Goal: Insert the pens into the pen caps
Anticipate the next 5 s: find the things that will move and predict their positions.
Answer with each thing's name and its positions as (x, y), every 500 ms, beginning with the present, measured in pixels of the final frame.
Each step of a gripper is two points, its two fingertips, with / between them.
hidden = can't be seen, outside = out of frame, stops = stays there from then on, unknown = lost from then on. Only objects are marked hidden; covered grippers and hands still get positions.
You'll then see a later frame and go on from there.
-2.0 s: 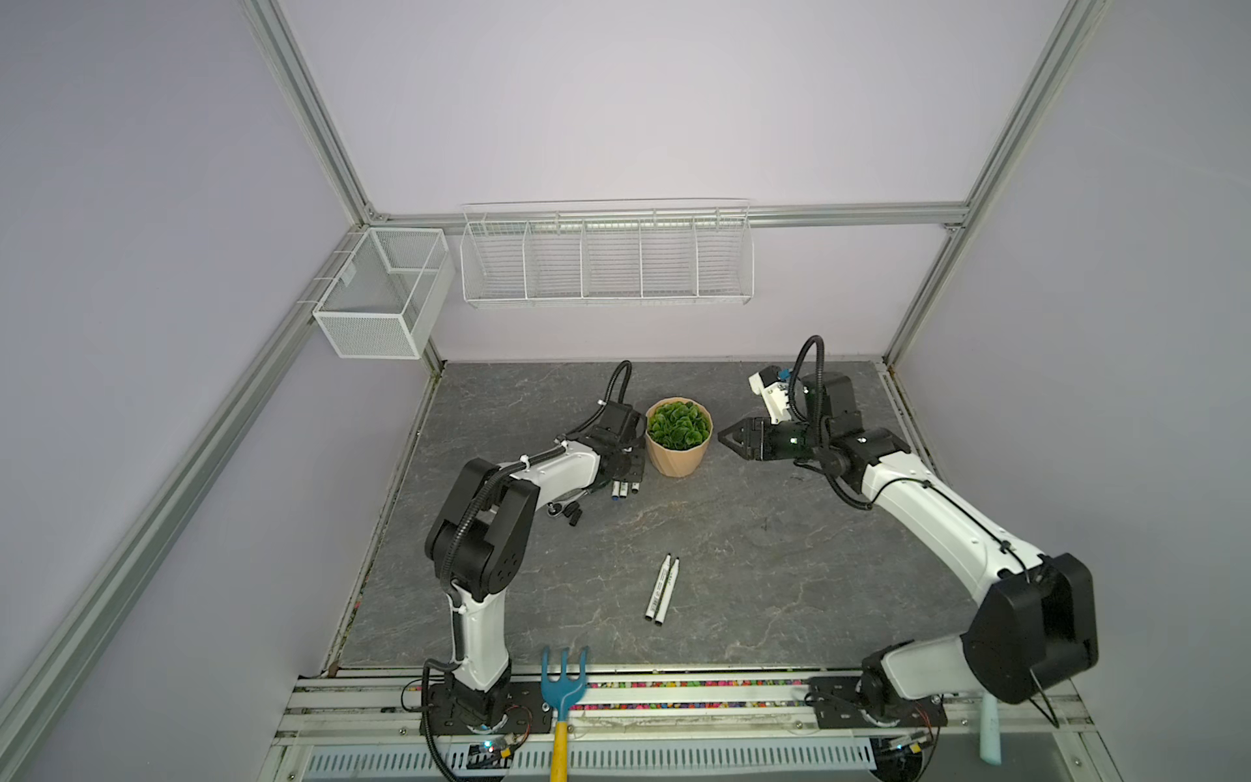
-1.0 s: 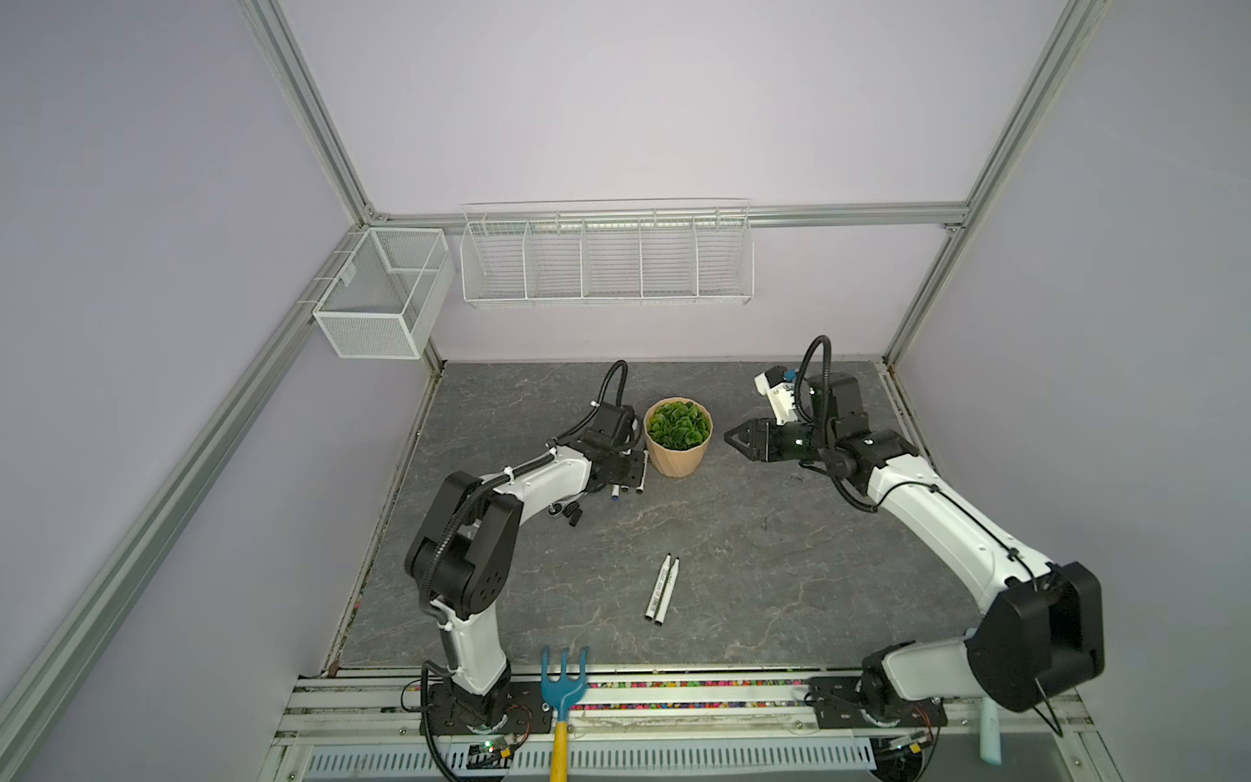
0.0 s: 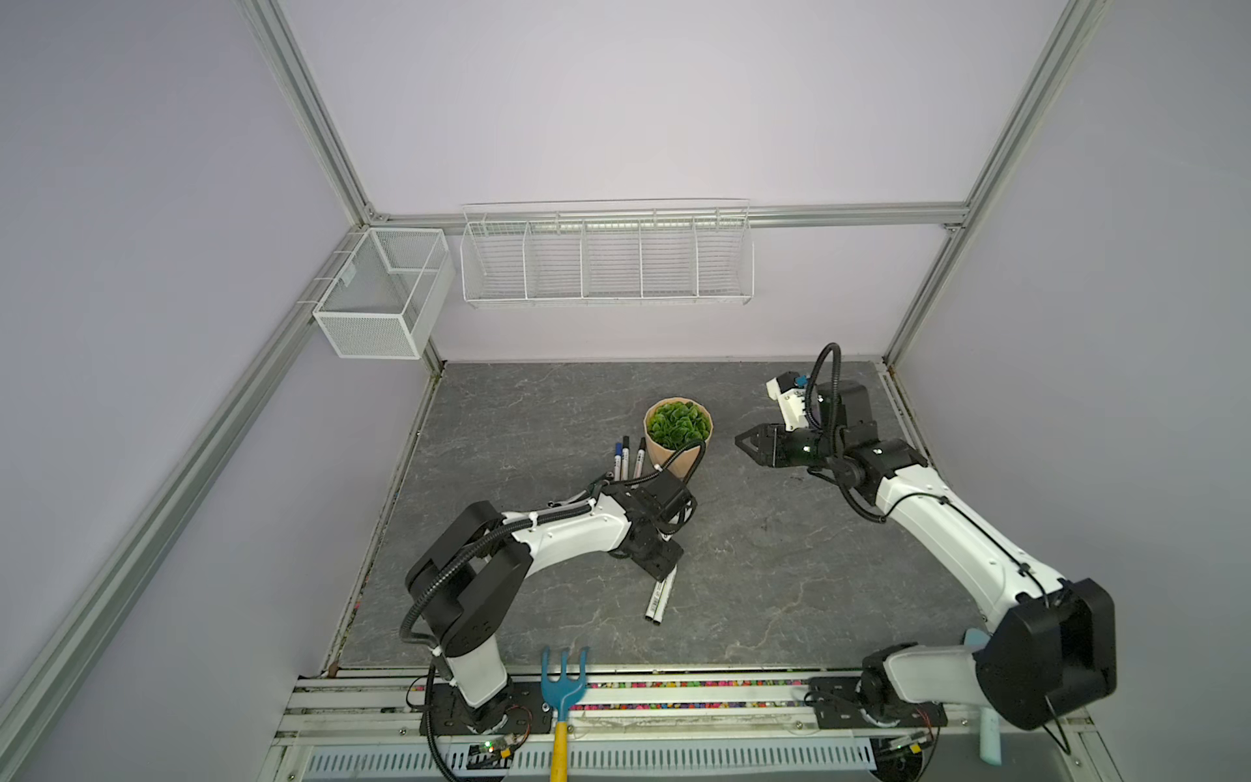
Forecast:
white pen: (659, 586) (637, 581) (665, 507) (686, 469) (693, 462) (699, 452) (706, 444) (705, 444) (680, 441) (645, 438) hidden
robot's left gripper: (647, 552)/(671, 571) (645, 566)/(651, 570) (659, 499)/(662, 500) (688, 445)/(691, 446) (695, 442)/(698, 443) (681, 449)/(698, 455) (683, 462)/(702, 472) (696, 457)/(711, 465) (707, 456)/(710, 458) (587, 444)/(592, 442) (523, 458)/(528, 456)
robot's right gripper: (736, 440)/(752, 439) (738, 440)/(754, 440) (730, 443)/(744, 442) (693, 465)/(705, 462) (686, 460)/(691, 459) (696, 447)/(699, 447) (699, 442)/(702, 442) (697, 444)/(700, 444) (697, 442)/(700, 441) (649, 487)/(665, 476) (586, 535)/(603, 516)

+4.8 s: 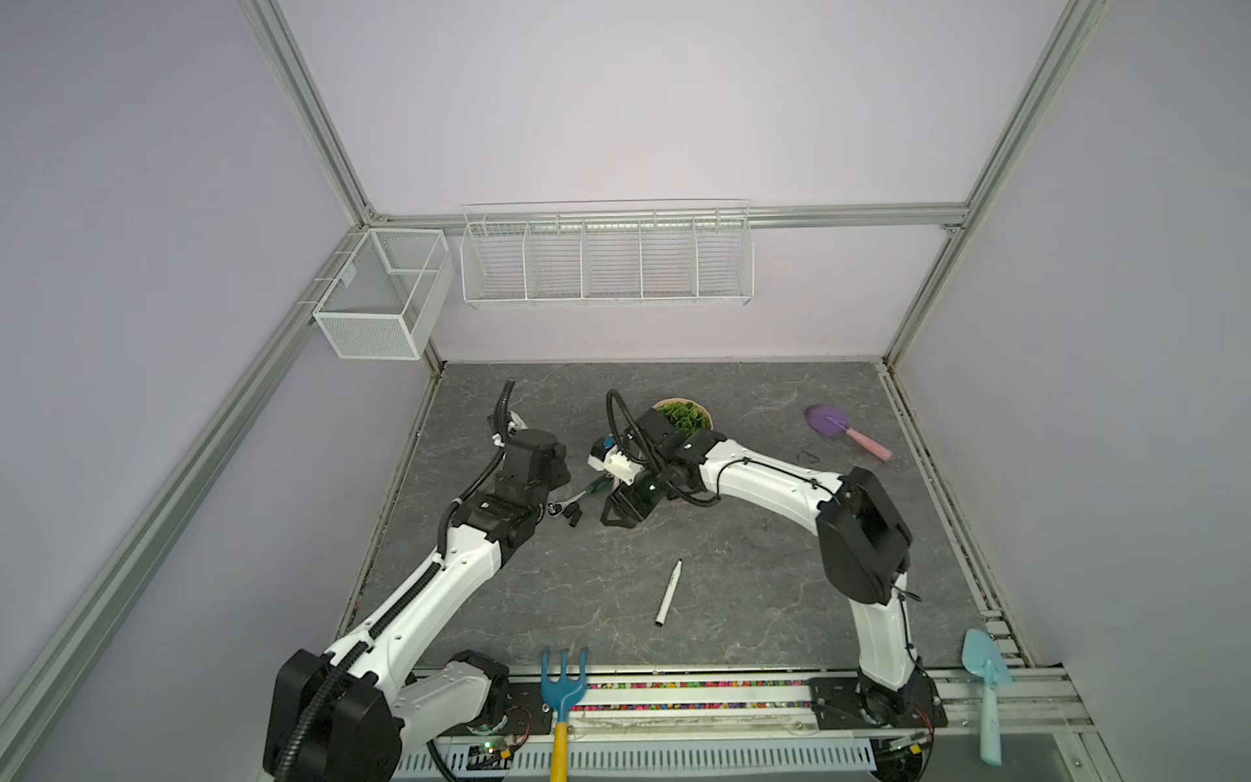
robot's left gripper: (539, 456)/(544, 453) (516, 459)/(521, 456) (509, 470)/(514, 467) (504, 479)/(509, 476) (507, 482)/(512, 480) stops
robot's right gripper: (604, 520)/(620, 503) (581, 535)/(599, 516) (575, 536)/(595, 513) (570, 527)/(591, 503) (576, 514)/(597, 494) (598, 512)/(621, 493) (602, 508)/(623, 494) (597, 508)/(617, 495) (597, 507)/(616, 493) (611, 510)/(630, 496) (593, 505)/(614, 494)

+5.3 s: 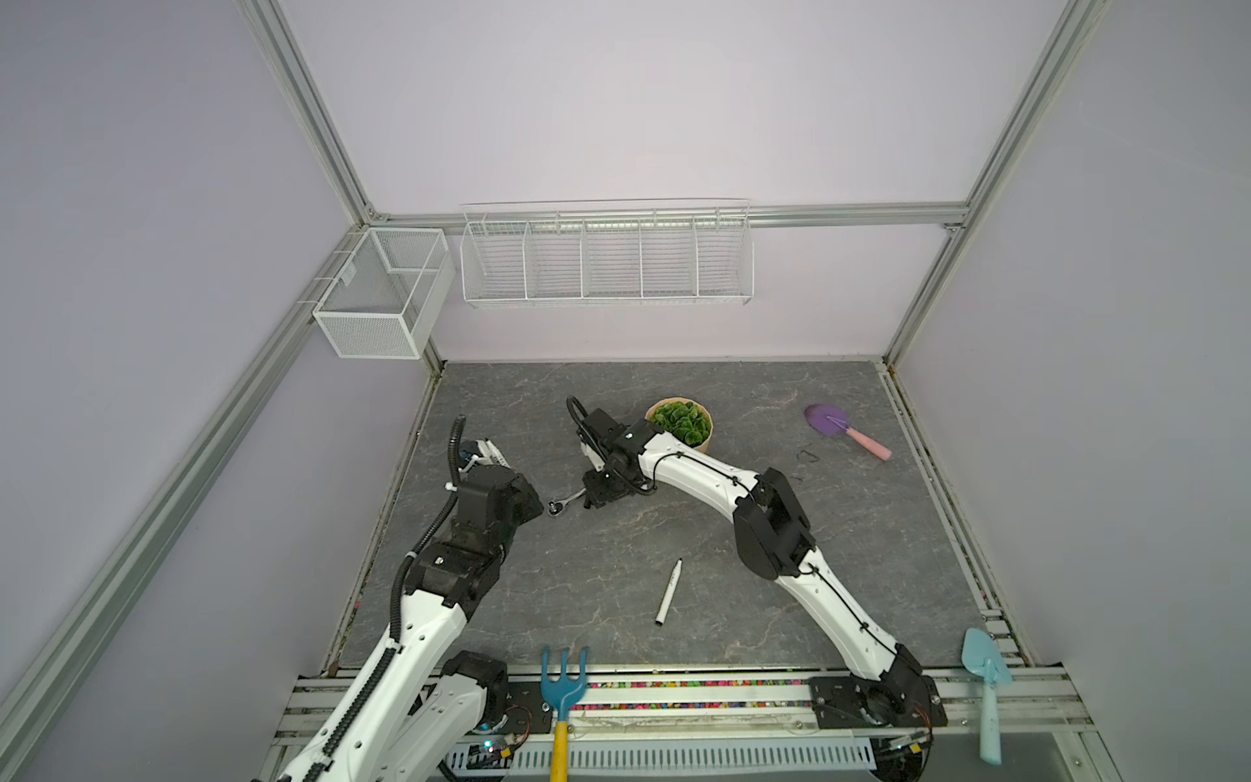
white pen: (502, 467) (504, 467) (508, 467) (540, 470) (581, 477) (618, 479) stops
robot's left gripper: (515, 483)/(520, 481) (515, 483)/(520, 480) (516, 483)/(521, 481) (538, 483)/(543, 482) (586, 490)/(591, 490) (622, 493)/(626, 494) stops
robot's right gripper: (593, 499)/(614, 491) (612, 498)/(632, 488) (605, 494)/(622, 483) (606, 491)/(610, 488) (632, 422)/(636, 421) (613, 425)/(615, 424) (615, 429)/(617, 429) stops

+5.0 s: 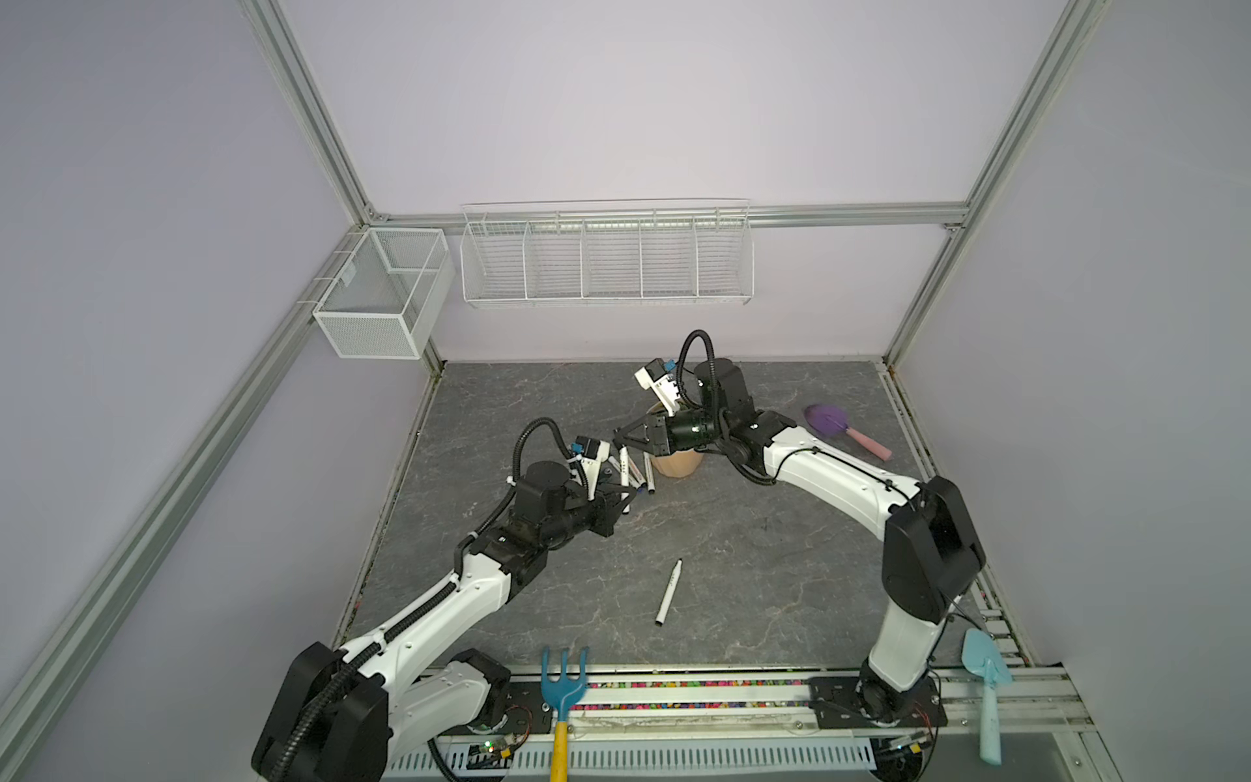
white pen: (623, 477) (633, 466) (641, 459) (641, 455) (640, 447) (647, 460) (649, 463) (645, 463) (641, 462) stops
black pen cap: (620, 438) (630, 427) (639, 419) (640, 418) (639, 410) (649, 423) stops
robot's left gripper: (629, 491)/(633, 492) (635, 481)/(639, 482) (644, 461)/(648, 463) (644, 461)/(648, 463) (641, 434)/(646, 436) (648, 452)/(653, 455) (651, 456)/(656, 459) (652, 456)/(657, 459) (649, 464)/(654, 466) (647, 470)/(652, 473) (643, 482)/(647, 483)
robot's right gripper: (617, 436)/(619, 435) (622, 429)/(625, 428) (636, 417)/(638, 415) (638, 424)/(640, 422) (637, 457)/(640, 453) (662, 429)/(670, 422) (638, 423)/(645, 416) (639, 416)/(641, 414) (640, 431)/(642, 430) (639, 442)/(641, 440) (636, 454)/(638, 452)

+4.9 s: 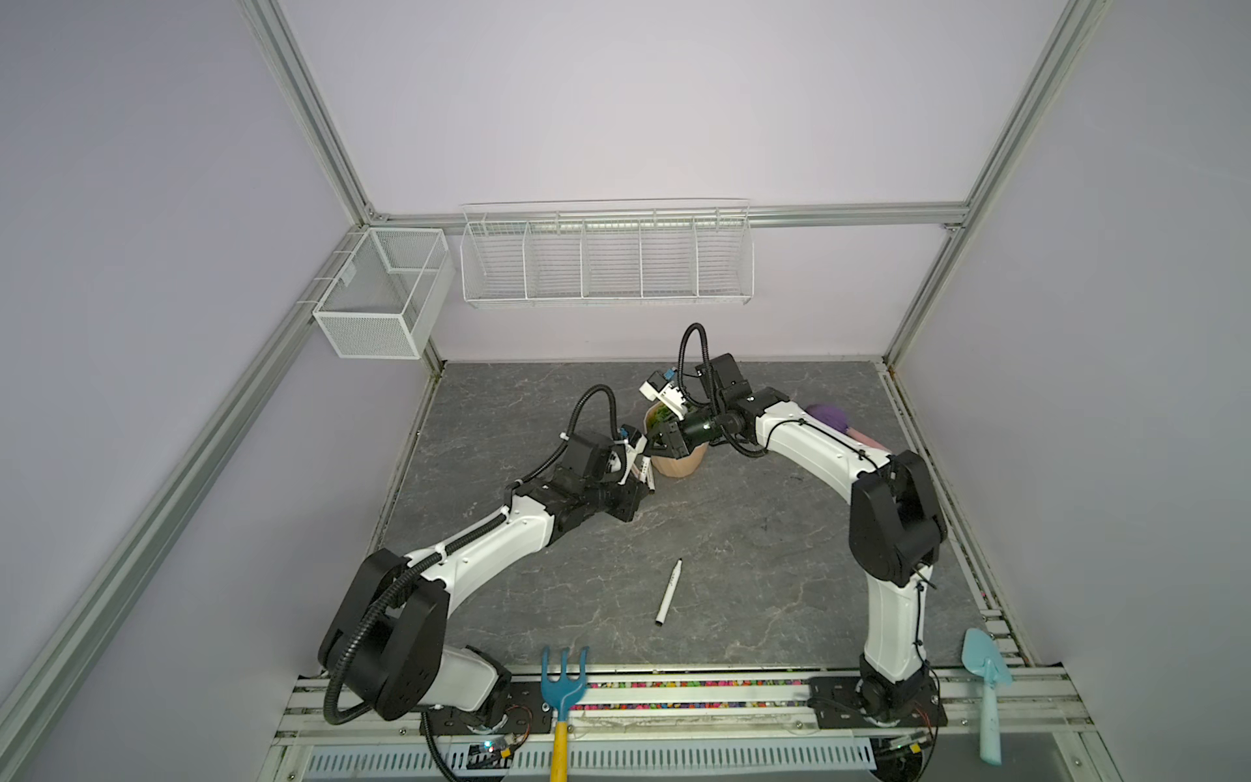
white pen: (633, 461) (639, 450) (656, 461) (648, 473) (624, 486) (618, 482) (617, 475) (620, 477) (620, 477) (620, 477) hidden
white pen: (669, 590) (669, 590) (669, 590) (669, 590) (669, 590) (669, 590) (669, 590) (667, 590) (661, 590) (651, 565) (643, 507)
black pen cap: (647, 432) (655, 420) (662, 427) (647, 441) (618, 460) (607, 461) (602, 457) (604, 457) (604, 457) (604, 457) hidden
robot's left gripper: (640, 484)/(644, 486) (650, 473)/(654, 474) (665, 456)/(669, 458) (677, 474)/(681, 476) (631, 490)/(635, 490) (624, 484)/(628, 483) (620, 487)/(635, 482) (664, 521)/(686, 538) (671, 567)/(690, 585) (662, 561)/(665, 563) (637, 462)/(640, 462)
robot's right gripper: (636, 456)/(638, 454) (641, 447)/(644, 445) (648, 426)/(650, 424) (633, 427)/(643, 430) (672, 383)/(690, 386) (677, 399)/(700, 400) (683, 408)/(708, 407) (695, 412)/(726, 411) (701, 415)/(734, 413) (716, 414)/(750, 412) (677, 462)/(709, 453)

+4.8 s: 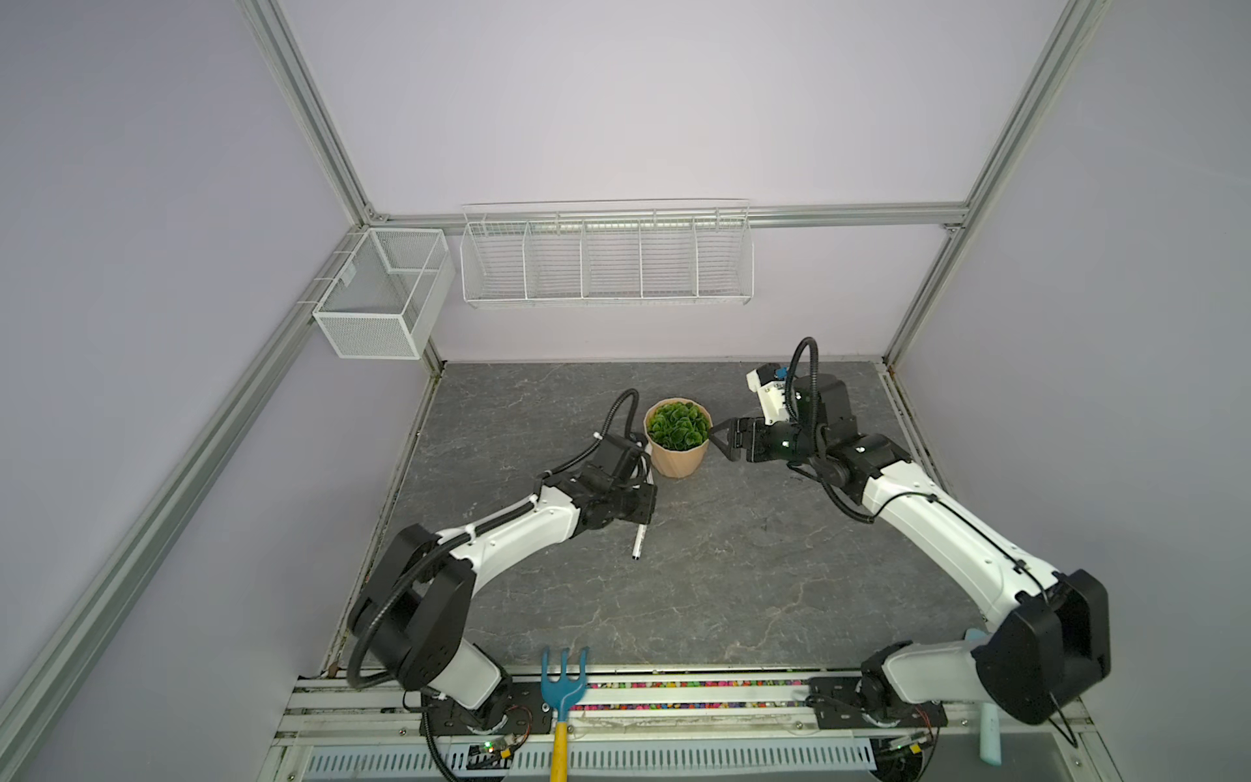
white pen: (641, 526) (647, 479) (657, 473) (665, 452) (663, 448) (663, 448) (639, 449) (579, 469) (510, 493) stops
robot's left gripper: (648, 501)/(651, 502) (647, 452)/(650, 452) (655, 449)/(657, 449) (636, 463)/(657, 471) (652, 475)/(670, 482) (664, 458)/(673, 462) (659, 458)/(664, 459) (537, 468)/(543, 465) (507, 492)/(513, 489) stops
robot's right gripper: (708, 433)/(740, 431) (648, 480)/(670, 472) (645, 471)/(648, 470) (654, 449)/(657, 448) (651, 445)/(654, 445) (651, 445)/(654, 445) (651, 448)/(659, 446) (594, 519)/(613, 507) (577, 509)/(599, 498) (581, 505)/(597, 493) (594, 501)/(603, 493)

